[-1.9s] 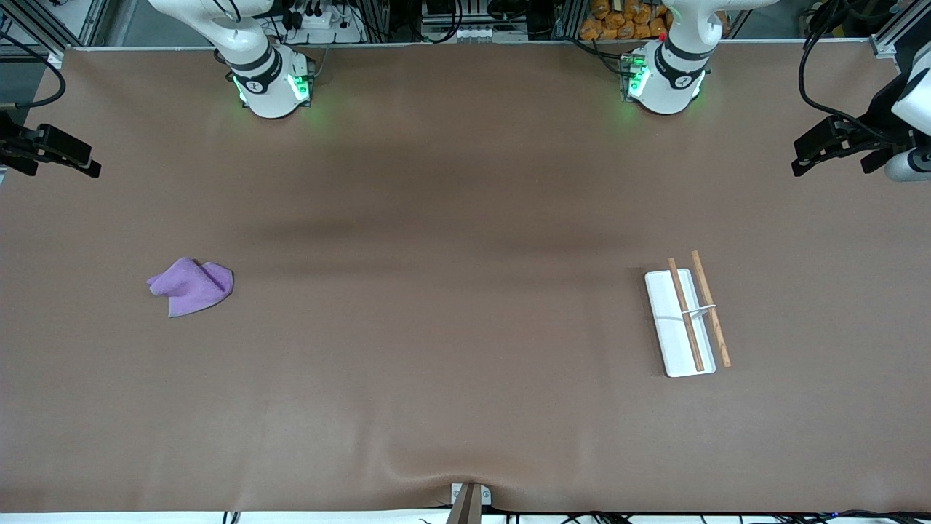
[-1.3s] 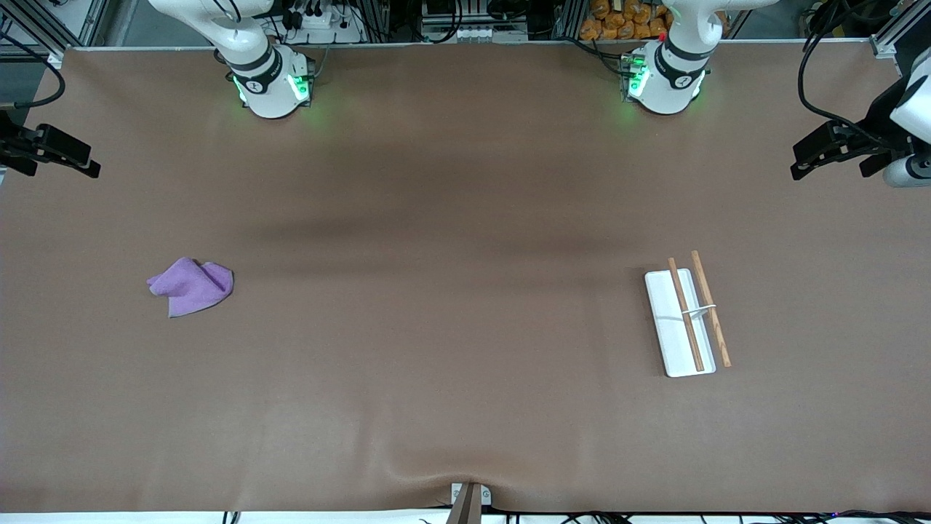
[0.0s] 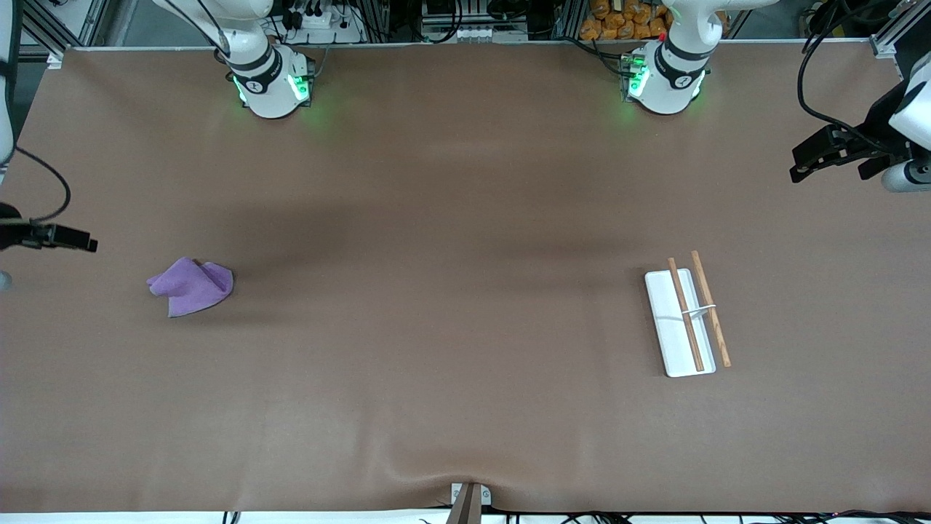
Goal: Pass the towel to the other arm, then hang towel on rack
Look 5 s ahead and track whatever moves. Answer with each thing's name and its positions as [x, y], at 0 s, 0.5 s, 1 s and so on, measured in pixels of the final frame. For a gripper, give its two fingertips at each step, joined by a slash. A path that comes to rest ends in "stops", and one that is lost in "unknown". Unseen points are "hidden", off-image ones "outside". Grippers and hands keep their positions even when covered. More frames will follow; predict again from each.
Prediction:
purple towel: [192, 287] [192, 287] [192, 287] [192, 287] [195, 287] [196, 288] [186, 294] [158, 291] [139, 276] [185, 274] [231, 271]
robot's right gripper: [42, 243]/[93, 246] [86, 274]/[126, 278] [129, 272]/[160, 280] [147, 275]/[175, 284] [162, 279]/[176, 283] [171, 283]/[172, 283] [162, 289]/[163, 289] [137, 285]/[138, 285] [115, 269]/[117, 268] [142, 269]/[144, 269] [207, 265]/[209, 265]

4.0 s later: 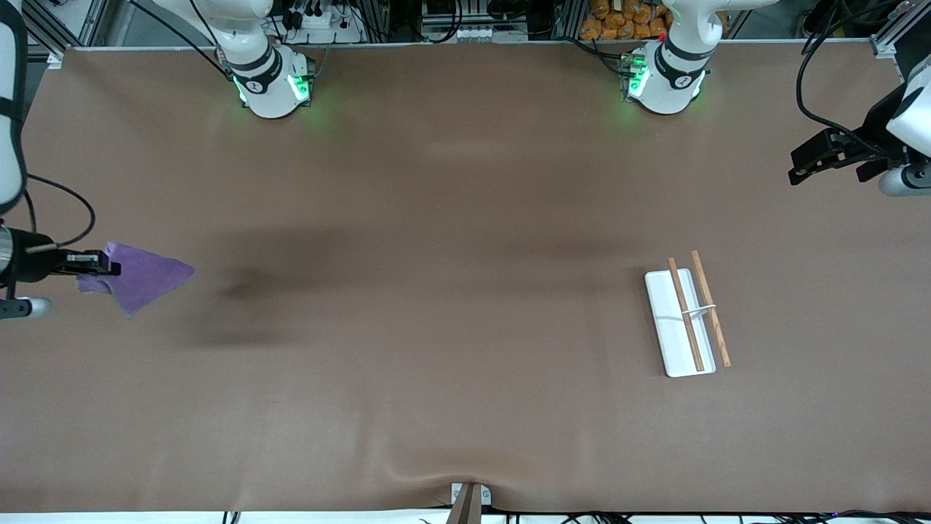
purple towel: [137, 277] [183, 274] [229, 271] [280, 264] [336, 253] [393, 242] [438, 235] [475, 232] [484, 237] stops
robot's left gripper: [794, 180]/[856, 176] [794, 180]/[856, 176] [794, 180]/[856, 176] [783, 179]/[843, 178] [745, 214]/[798, 209] [692, 244]/[742, 237] [613, 269]/[655, 256] [560, 267]/[599, 253] [529, 263]/[564, 243] [519, 267]/[549, 240] [513, 265]/[542, 236]
robot's right gripper: [116, 269]/[118, 269] [140, 269]/[141, 269] [205, 266]/[206, 265] [274, 249]/[275, 248] [336, 238]/[338, 238] [390, 225]/[392, 225] [437, 213]/[439, 213] [472, 210]/[474, 210] [476, 222]/[478, 221] stops

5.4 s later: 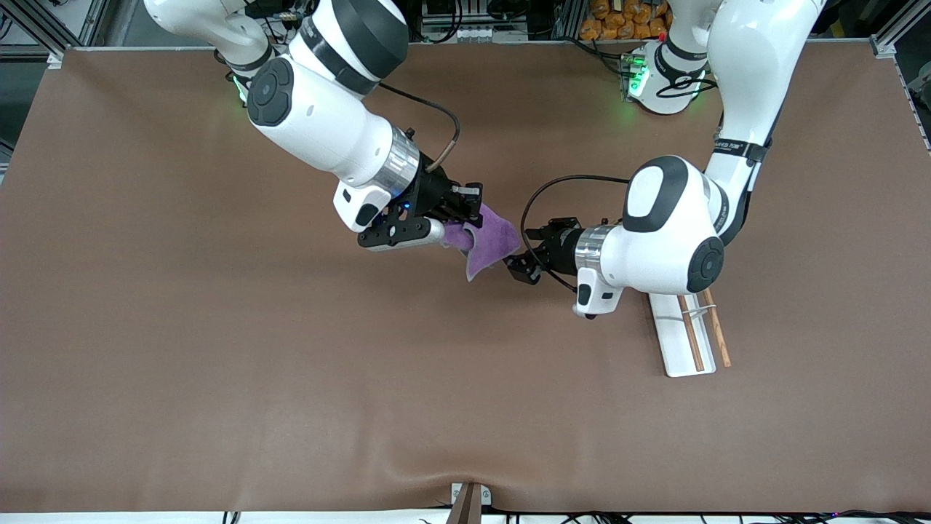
purple towel: [486, 239] [486, 237] [491, 239] [600, 288] [609, 292] [656, 298] [691, 303] stops
robot's left gripper: [504, 259]/[526, 234] [508, 246]/[512, 242] [516, 250]/[517, 249] [584, 272]/[584, 271] [656, 287]/[657, 287] [710, 294]/[711, 294] [741, 298]/[742, 298] [740, 299]/[741, 299] [762, 299]/[763, 299] [763, 301]/[764, 301] [764, 307]/[785, 301]
robot's right gripper: [479, 223]/[481, 223] [484, 221]/[486, 221] [484, 222]/[486, 222] [465, 224]/[489, 221] [384, 232]/[431, 226] [261, 264]/[306, 252] [118, 211]/[173, 204] [29, 168]/[87, 173] [28, 163]/[85, 173] [28, 166]/[85, 176] [36, 168]/[94, 177]

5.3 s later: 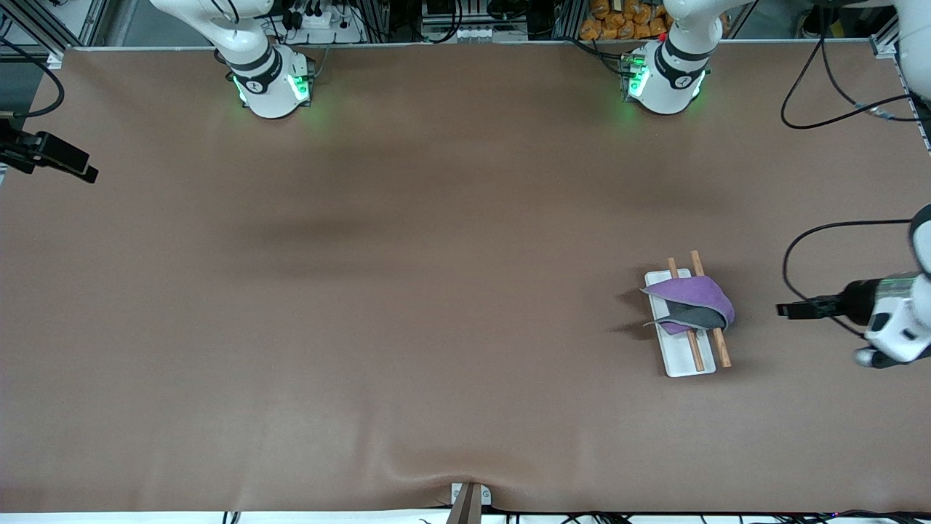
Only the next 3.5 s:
robot's left gripper: [780, 310]/[817, 302] [829, 290]/[877, 284] [840, 235]/[900, 232] [838, 202]/[903, 199] [814, 194]/[880, 193] [801, 180]/[866, 180] [794, 169]/[858, 167] unknown

